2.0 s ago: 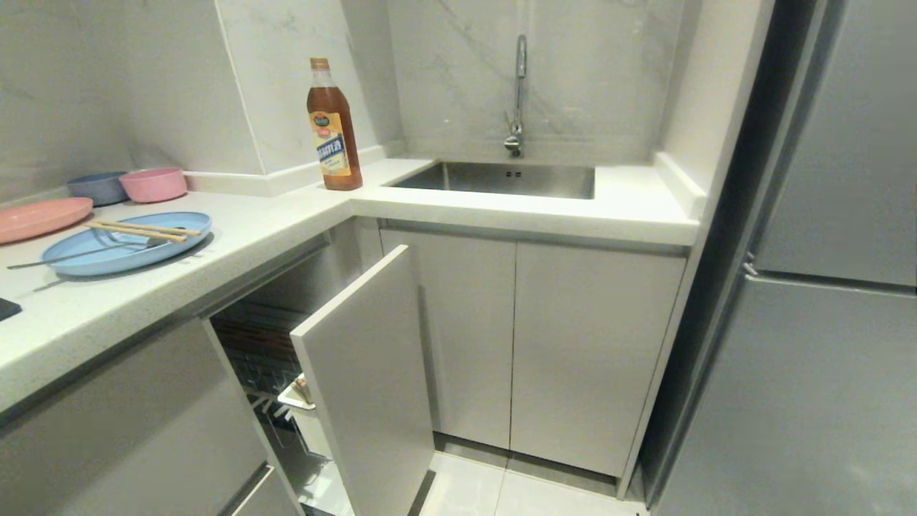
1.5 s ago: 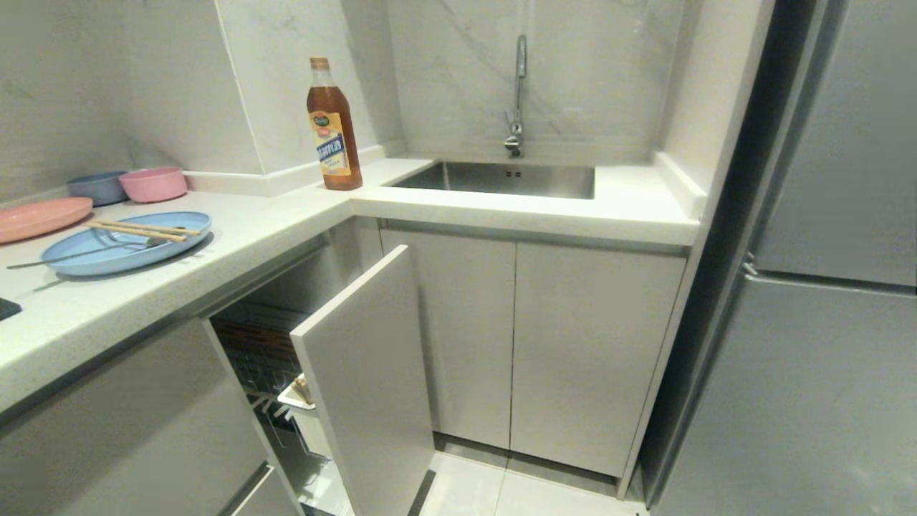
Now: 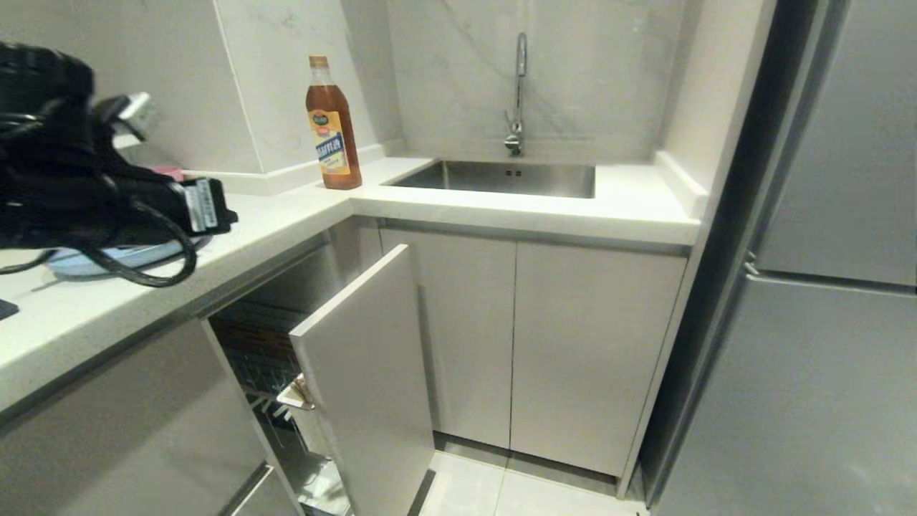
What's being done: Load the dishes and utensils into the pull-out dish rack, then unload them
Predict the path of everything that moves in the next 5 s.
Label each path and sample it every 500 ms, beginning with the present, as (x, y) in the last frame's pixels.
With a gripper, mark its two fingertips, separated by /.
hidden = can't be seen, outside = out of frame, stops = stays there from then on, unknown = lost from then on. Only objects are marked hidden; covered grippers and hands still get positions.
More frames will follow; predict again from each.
pull-out dish rack drawer: (341, 390) (341, 390) (341, 390) (343, 390) (359, 394) (375, 398) (387, 401) (399, 404) (403, 405) stops
robot's left gripper: (232, 222)/(234, 222) (307, 277)/(308, 277) (322, 296)/(323, 296) (337, 307)/(338, 307) (359, 317)/(359, 317) (386, 332)/(387, 332) (407, 341)/(408, 341) (431, 345)/(432, 345) (452, 358)/(453, 357) (458, 361)/(459, 361) (427, 341)/(428, 341)

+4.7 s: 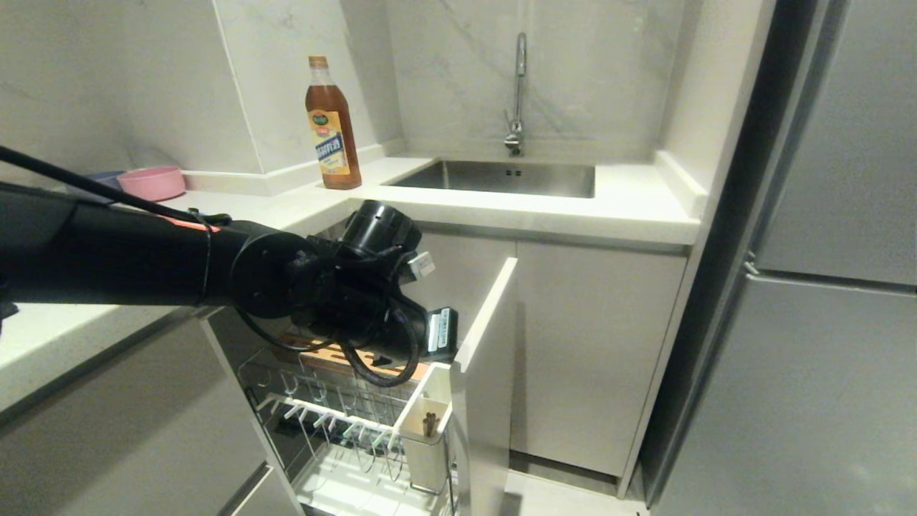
robot's left gripper: (453, 359)/(454, 359) (399, 316)/(400, 316) (332, 242)/(333, 242) (102, 110)/(104, 109) outside outside outside outside stops

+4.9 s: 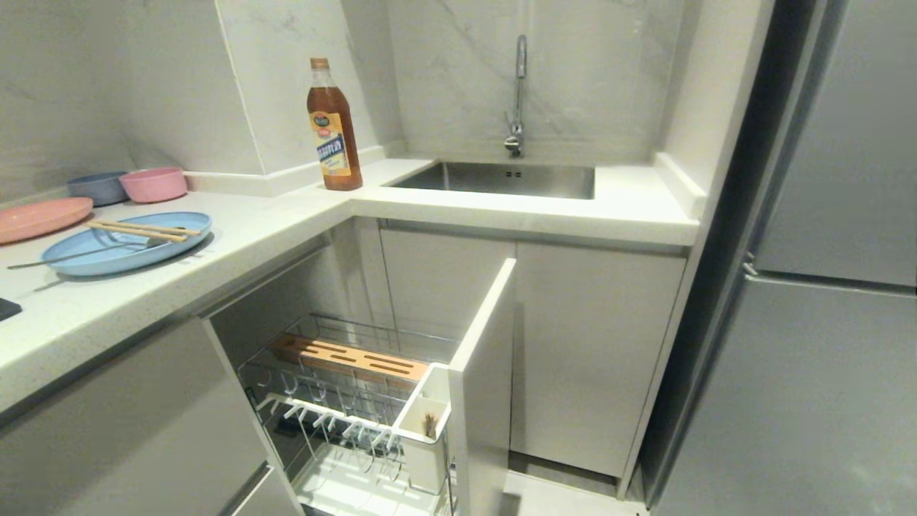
pull-out dish rack drawer: (408, 407) (408, 407) (407, 404) (399, 392) (390, 380) (381, 364) (376, 356) stops
wooden chopstick: (139, 231) (138, 230) (130, 228) (71, 210) (22, 199) hidden hidden hidden hidden hidden hidden
blue plate: (128, 244) (126, 243) (120, 241) (71, 224) (27, 204) (8, 168) (2, 146) stops

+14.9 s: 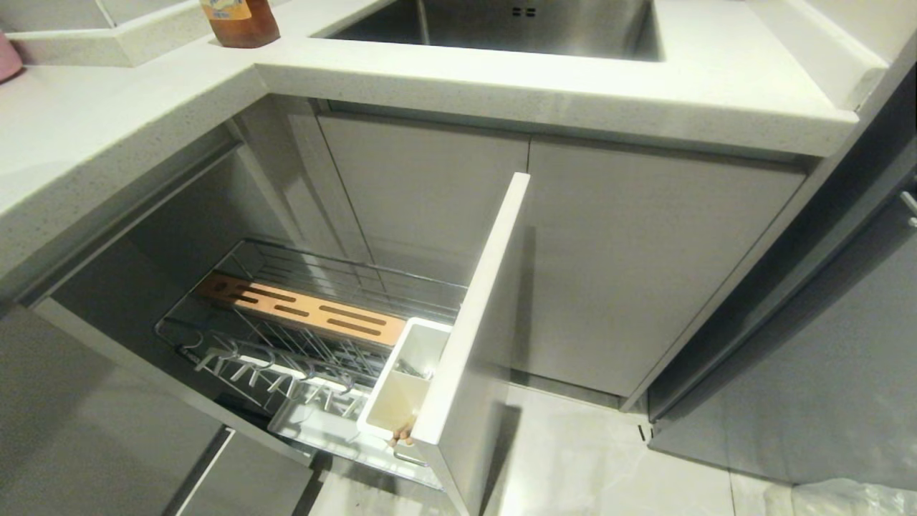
wooden chopstick: hidden hidden hidden (21, 59) (68, 267) (138, 459) (231, 434) (303, 408) (340, 397) (348, 399) (354, 402)
robot's left gripper: outside outside outside outside outside outside (201, 479)/(210, 474) (297, 425)/(305, 421) (328, 416)/(335, 412) (328, 424)/(334, 421) (338, 424)/(343, 421)

